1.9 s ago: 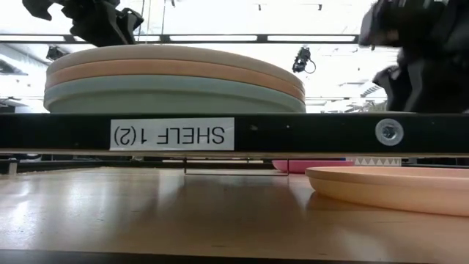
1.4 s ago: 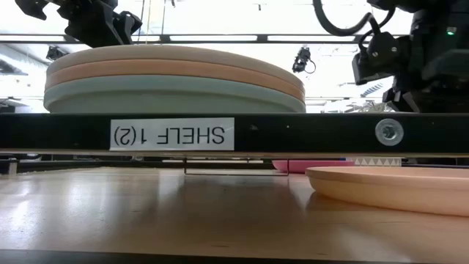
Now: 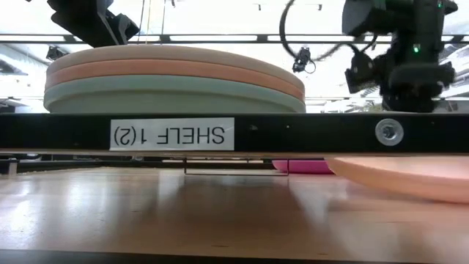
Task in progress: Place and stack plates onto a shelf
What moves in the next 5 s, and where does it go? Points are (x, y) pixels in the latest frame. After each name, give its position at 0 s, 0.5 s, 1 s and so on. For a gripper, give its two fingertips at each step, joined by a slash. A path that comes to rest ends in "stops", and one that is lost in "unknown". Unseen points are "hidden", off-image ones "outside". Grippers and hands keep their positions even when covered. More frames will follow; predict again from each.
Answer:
peach plate: (424, 175) (393, 83) (323, 47) (245, 26) (173, 49) (191, 62) stops
stack of three plates: (175, 85) (175, 85) (175, 85) (175, 85) (184, 86) (191, 86) stops
robot's left gripper: (133, 74)/(126, 71) (139, 68)/(132, 64) (143, 60)/(136, 55) outside outside outside (130, 28)/(122, 19) (129, 31)/(121, 22) (123, 36)/(115, 26) stops
robot's right gripper: (399, 153)/(399, 153) (384, 98)/(384, 98) (332, 72)/(332, 72) (252, 53)/(252, 53) (225, 90)/(225, 91) (242, 88)/(243, 92) (308, 83)/(307, 84) (342, 128)/(341, 127) (397, 161)/(394, 162) outside outside

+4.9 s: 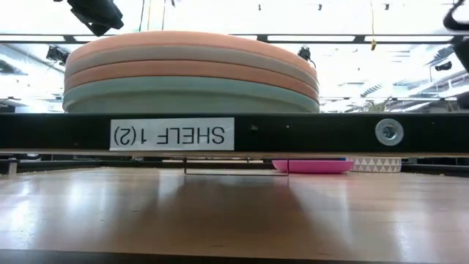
blue plate: hidden hidden hidden (359, 23) (350, 25) (327, 24) (305, 33) (283, 44) hidden hidden hidden
robot's left gripper: (124, 35)/(116, 25) (132, 26)/(123, 17) (199, 41)/(193, 43) (238, 34)/(228, 58) (256, 10)/(244, 47) outside/(252, 37) (260, 15)/(253, 36) (242, 58)/(237, 68) (207, 98)/(203, 103) (204, 113)/(200, 116) (209, 109)/(199, 119)
robot's right gripper: outside outside outside (374, 77)/(374, 78) (355, 79)/(355, 79) (341, 77)/(341, 78) (325, 69)/(326, 73) (295, 52)/(298, 67) (302, 26)/(301, 41) (319, 38)/(318, 50) (346, 107)/(346, 114)

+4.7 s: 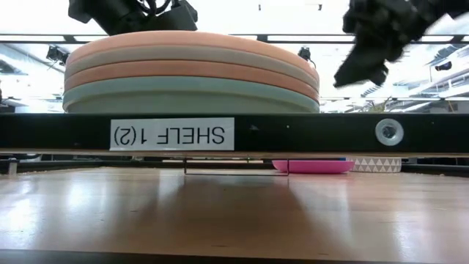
pink plate: (313, 166) (313, 166) (313, 166) (313, 166) (313, 166) (319, 167) (333, 168) (347, 169) (355, 169) (359, 168) (376, 157)
robot's left gripper: (205, 115)/(201, 119) (221, 90)/(209, 100) (233, 96)/(232, 99) (220, 119)/(216, 121) (229, 102)/(224, 103) (218, 123)/(215, 124) (236, 93)/(232, 93) (212, 123)/(206, 121) (224, 90)/(215, 82) (220, 69)/(212, 62) (203, 62)/(187, 62)
robot's right gripper: (333, 77)/(333, 85) (359, 122)/(358, 128) (361, 132)/(360, 136) (348, 123)/(348, 126) (332, 134)/(335, 134) (330, 145)/(333, 144) (324, 168)/(328, 167) (352, 171)/(355, 173) (376, 160)/(372, 158) (382, 181)/(376, 174) (392, 152)/(391, 151)

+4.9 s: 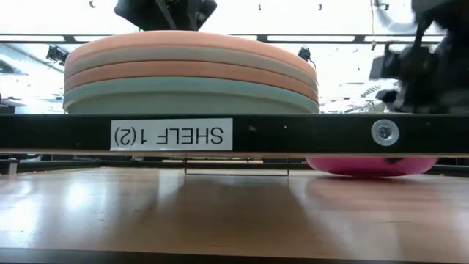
pink plate: (372, 161) (383, 111) (345, 75) (305, 66) hidden hidden hidden hidden hidden hidden hidden
robot's left gripper: (197, 64)/(180, 61) (239, 39)/(221, 49) (219, 56)/(205, 59) (178, 60)/(167, 60) (148, 62)/(137, 59) (145, 108)/(140, 108) (148, 120)/(146, 120) (149, 85)/(144, 85) (136, 74)/(130, 75) (127, 82)/(122, 84) (116, 64)/(111, 62)
robot's right gripper: (389, 165)/(388, 164) (420, 95)/(420, 95) (390, 59)/(389, 59) (293, 73)/(293, 72) (249, 94)/(249, 93) (252, 113)/(246, 109) (272, 52)/(266, 49) (330, 63)/(325, 65) (354, 67)/(352, 71) (370, 65)/(368, 70) (369, 65)/(367, 72)

